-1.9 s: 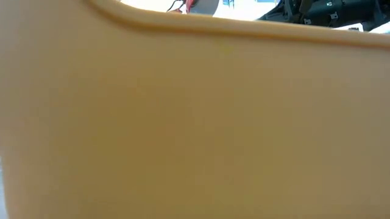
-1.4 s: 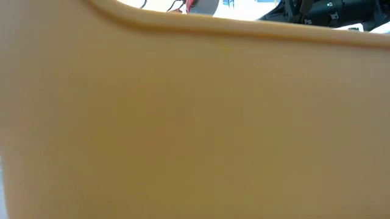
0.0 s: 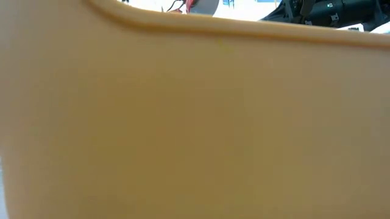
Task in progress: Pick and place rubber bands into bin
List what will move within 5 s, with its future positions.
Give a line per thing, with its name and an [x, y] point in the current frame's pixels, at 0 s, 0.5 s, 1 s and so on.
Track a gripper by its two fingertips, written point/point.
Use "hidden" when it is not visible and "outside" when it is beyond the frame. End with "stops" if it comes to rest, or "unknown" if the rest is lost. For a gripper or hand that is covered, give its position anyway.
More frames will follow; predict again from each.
right gripper: [257, 46]/[275, 52] [263, 49]/[282, 54] [269, 52]/[288, 56] [274, 55]/[292, 58] [274, 55]/[292, 58] [274, 54]/[293, 57] [278, 50]/[302, 52] [296, 57]/[328, 57] [300, 66]/[337, 66] [305, 74]/[339, 74] [310, 81]/[336, 81]

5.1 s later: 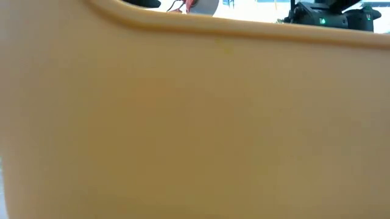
tan rubber band: hidden hidden hidden hidden hidden [275, 3] [248, 2] [244, 1] [282, 2] hidden hidden
right gripper: [311, 82]/[335, 82] [318, 77]/[335, 77] [325, 73]/[335, 73] [339, 58]/[345, 58] [325, 52]/[331, 52] outside outside outside outside outside outside

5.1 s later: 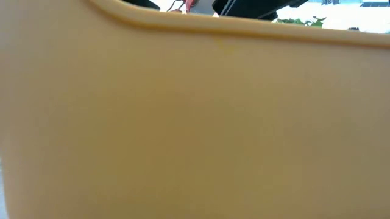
right gripper: outside outside outside [329, 67]/[360, 67] [329, 76]/[360, 76] [336, 86]/[356, 86] [344, 88]/[350, 88] [350, 73]/[356, 73] [332, 49]/[338, 49] outside outside

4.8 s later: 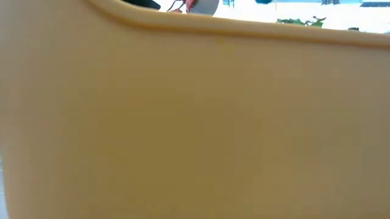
teal rubber band: [263, 1] [280, 6] [289, 11] [251, 13] [195, 12] hidden hidden hidden hidden hidden hidden
right gripper: outside outside outside outside outside outside outside [299, 79]/[329, 79] [303, 90]/[329, 90] [310, 91]/[324, 91] [315, 85]/[321, 85]

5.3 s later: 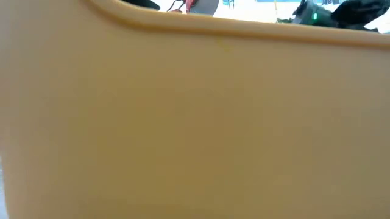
right gripper: [317, 76]/[323, 76] [277, 40]/[283, 40] outside outside outside outside outside outside [271, 43]/[292, 49] [301, 52]/[325, 56] [310, 56]/[335, 62]

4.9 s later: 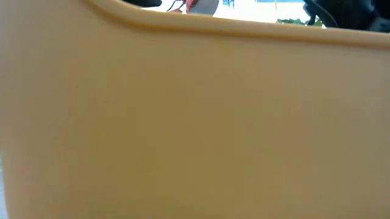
green rubber band: hidden hidden hidden hidden hidden hidden hidden hidden hidden [275, 4] [250, 10]
right gripper: [311, 55]/[335, 61] [308, 61]/[332, 67] [310, 65]/[323, 68] [310, 67]/[316, 69] [310, 67]/[316, 69] [314, 62]/[320, 64] [320, 55]/[326, 57] outside outside outside outside

